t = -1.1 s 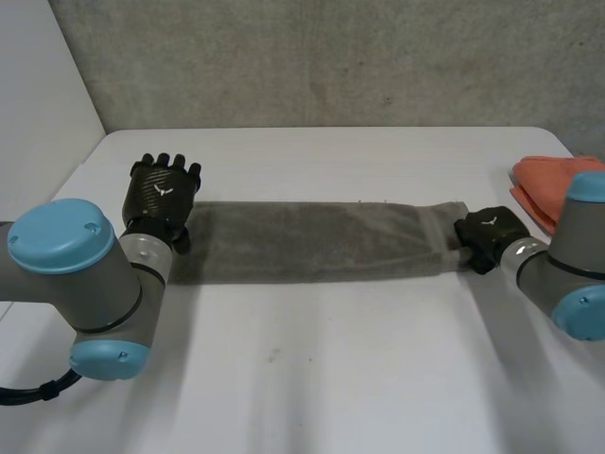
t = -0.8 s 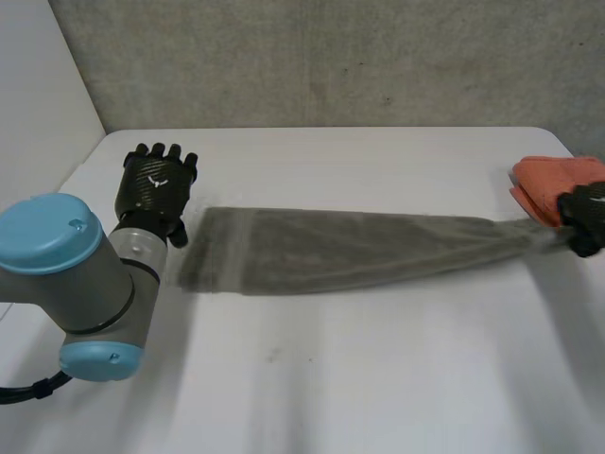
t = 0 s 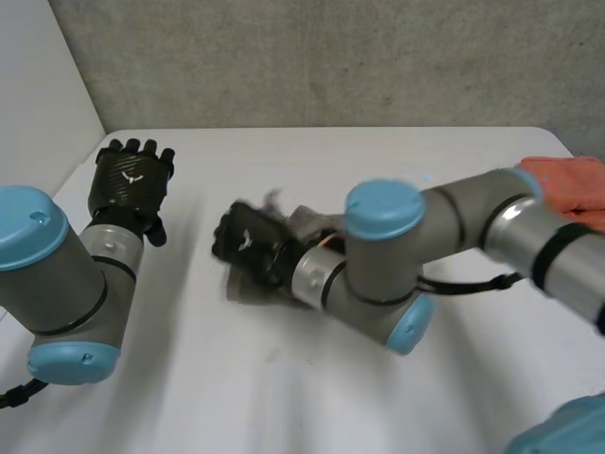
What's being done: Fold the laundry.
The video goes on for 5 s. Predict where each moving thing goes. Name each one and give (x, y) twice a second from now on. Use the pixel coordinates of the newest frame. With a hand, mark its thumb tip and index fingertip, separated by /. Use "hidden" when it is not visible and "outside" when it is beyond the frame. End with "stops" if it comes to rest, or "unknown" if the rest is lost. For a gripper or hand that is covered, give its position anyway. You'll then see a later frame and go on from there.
grey towel: (323, 259) (324, 261) (324, 261) (327, 263) (334, 269) (349, 282) (353, 286) (352, 286) (352, 285) (351, 284) (413, 228)
left robot hand: (159, 242)/(169, 152) (211, 230)/(231, 139) (284, 280)/(310, 205) (255, 271)/(275, 193) (241, 258)/(256, 176) (248, 241)/(264, 150) (300, 288)/(313, 201) (315, 316)/(334, 232) (307, 305)/(339, 217) (298, 294)/(343, 202) (297, 291)/(344, 198)
right robot hand: (233, 270)/(216, 253) (396, 305)/(367, 229) (406, 321)/(377, 253) (412, 311)/(394, 268) (390, 307)/(375, 273) (325, 314)/(300, 262) (378, 309)/(355, 235) (380, 326)/(364, 260) (376, 332)/(356, 270) (371, 339)/(348, 280) outside

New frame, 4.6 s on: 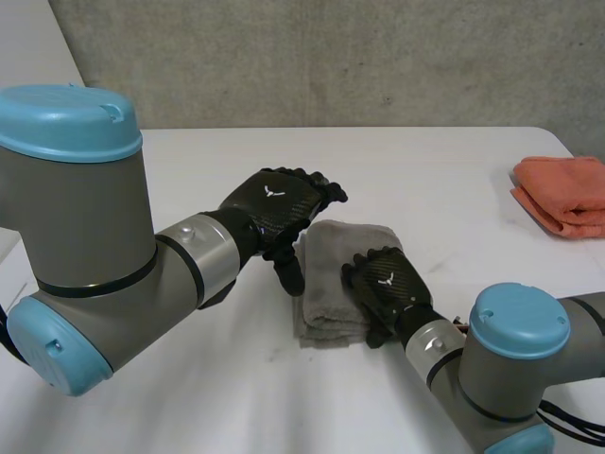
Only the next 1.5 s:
grey towel: (351, 284) (429, 214) (508, 145) (586, 76)

